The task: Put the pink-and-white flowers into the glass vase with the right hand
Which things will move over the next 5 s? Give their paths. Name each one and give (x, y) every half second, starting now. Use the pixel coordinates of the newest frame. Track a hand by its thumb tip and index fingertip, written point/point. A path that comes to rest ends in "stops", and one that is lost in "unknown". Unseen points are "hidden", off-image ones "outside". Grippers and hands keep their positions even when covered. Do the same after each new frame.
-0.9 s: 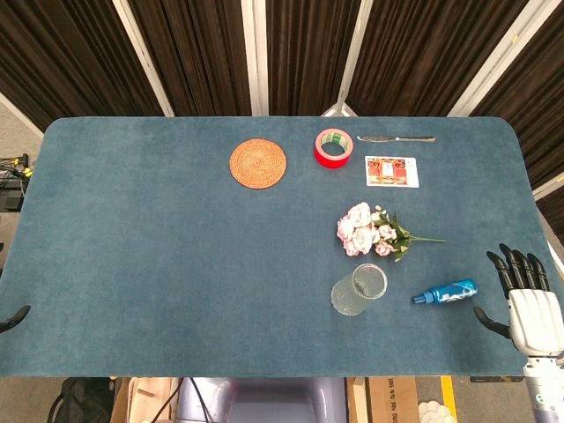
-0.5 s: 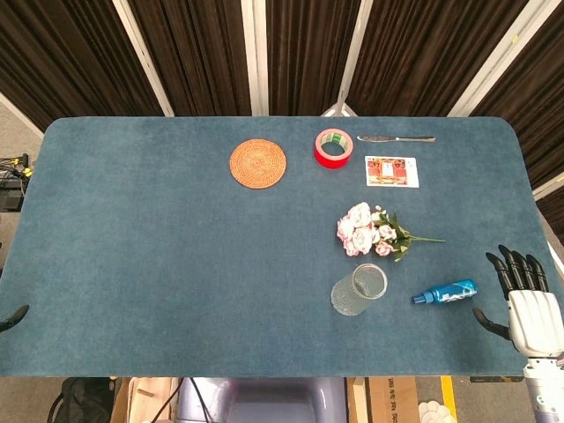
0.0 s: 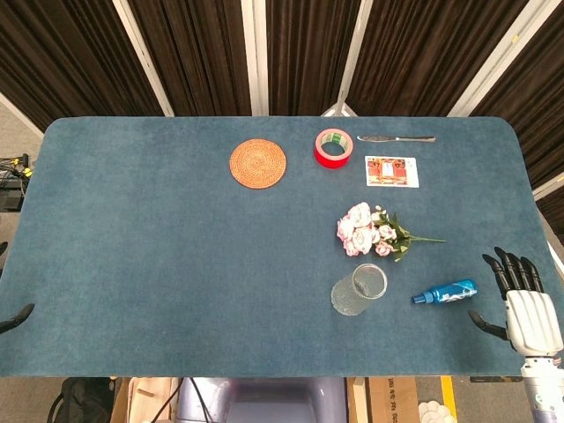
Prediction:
pink-and-white flower bouquet: (375, 232) (375, 232) (375, 232) (375, 232) (374, 231) (374, 234) (372, 238) (366, 223) (372, 173) (382, 174) (372, 183)
left robot hand: (34, 305)/(6, 243) (29, 305)/(0, 243) (27, 305)/(0, 243) (24, 303)/(0, 242) (22, 302)/(0, 242) (23, 302)/(0, 241) (24, 303)/(0, 242) (26, 304)/(0, 242) (27, 303)/(0, 241) (24, 299)/(0, 239) (19, 297)/(0, 237)
right robot hand: (470, 311)/(484, 256) (447, 302)/(452, 241) (416, 276)/(415, 218) (387, 269)/(381, 211) (372, 256)/(368, 206) (370, 252)/(364, 209) (368, 248)/(362, 210) (368, 229)/(364, 193) (384, 184)/(382, 138) (401, 191)/(399, 131) (395, 206)/(394, 137)

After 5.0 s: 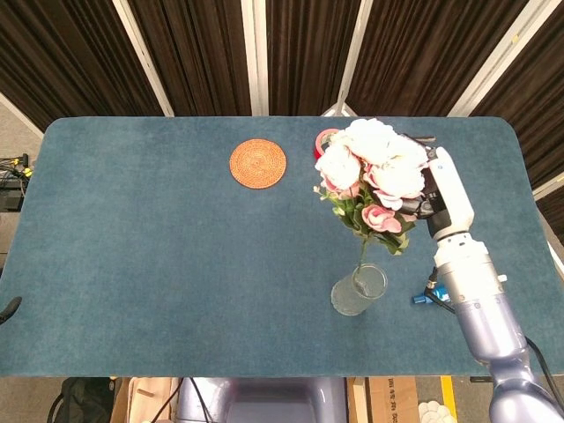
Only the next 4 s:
pink-and-white flower bouquet: (372, 183) (368, 192) (378, 197) (388, 211) (385, 235) (381, 248) (386, 256) stops
right robot hand: (395, 206)/(394, 137) (388, 213)/(388, 149) (398, 216)/(395, 157) (406, 229)/(405, 174) (404, 251)/(402, 198) (386, 265)/(391, 202) (392, 286)/(404, 210) (493, 297)/(521, 222) (493, 314)/(508, 248)

